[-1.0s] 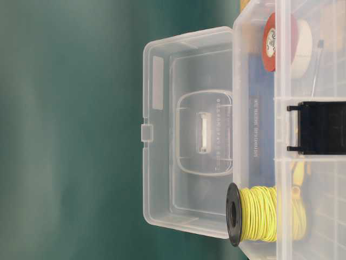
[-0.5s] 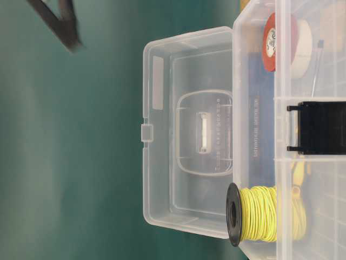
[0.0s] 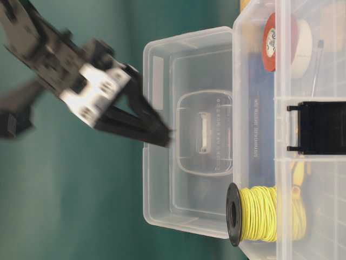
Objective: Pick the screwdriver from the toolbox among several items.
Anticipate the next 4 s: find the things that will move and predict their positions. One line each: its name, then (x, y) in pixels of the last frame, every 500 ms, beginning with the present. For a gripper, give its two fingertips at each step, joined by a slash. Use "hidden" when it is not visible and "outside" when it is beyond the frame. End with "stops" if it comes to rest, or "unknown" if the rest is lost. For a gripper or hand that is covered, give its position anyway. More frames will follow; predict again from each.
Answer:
yellow and black screwdriver: (305, 129) (305, 129) (308, 129) (232, 113) (179, 102) hidden hidden hidden hidden
black robot gripper: (169, 145)/(174, 135) (286, 170)/(286, 161) (312, 156)/(301, 150) (232, 141)/(233, 133) (182, 138)/(185, 129) outside outside outside (158, 37)/(165, 25)

